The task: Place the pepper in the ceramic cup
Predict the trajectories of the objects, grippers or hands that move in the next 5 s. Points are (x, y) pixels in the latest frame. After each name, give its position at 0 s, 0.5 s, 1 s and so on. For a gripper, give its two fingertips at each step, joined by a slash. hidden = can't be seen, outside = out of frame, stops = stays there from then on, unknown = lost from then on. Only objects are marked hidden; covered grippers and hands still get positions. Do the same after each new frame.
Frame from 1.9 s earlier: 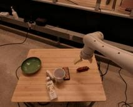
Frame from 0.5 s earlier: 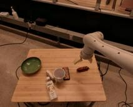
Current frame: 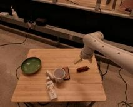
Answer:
robot's right gripper: (77, 64)/(90, 63) (77, 65)/(91, 62) (82, 65)/(93, 58) (84, 63)/(92, 53) (84, 65)/(89, 54) (88, 71)/(87, 59) (89, 72)/(87, 59) (89, 72)/(83, 59) (89, 72)/(81, 59) (89, 72)/(81, 59) (91, 70)/(83, 58)

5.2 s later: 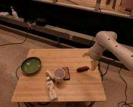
robot's right gripper: (92, 71)/(84, 58) (94, 75)/(86, 63) (94, 76)/(87, 64) (92, 76)/(85, 64) (93, 77)/(87, 65) (91, 76)/(85, 64) (90, 75)/(85, 64) (89, 75)/(84, 64) (88, 76)/(84, 64) (88, 77)/(84, 66) (86, 74)/(84, 70)

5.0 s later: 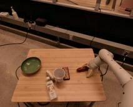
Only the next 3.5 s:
dark red pepper: (83, 69) (80, 68) (77, 66) (74, 65) (68, 64) (63, 64) (60, 67) (59, 69)
robot's right gripper: (86, 74)/(84, 70) (85, 72)/(84, 72) (80, 69)/(80, 68) (77, 63)/(76, 62) (71, 59)/(71, 58) (64, 61)/(64, 60) (63, 66)/(60, 64) (66, 69)/(56, 63)

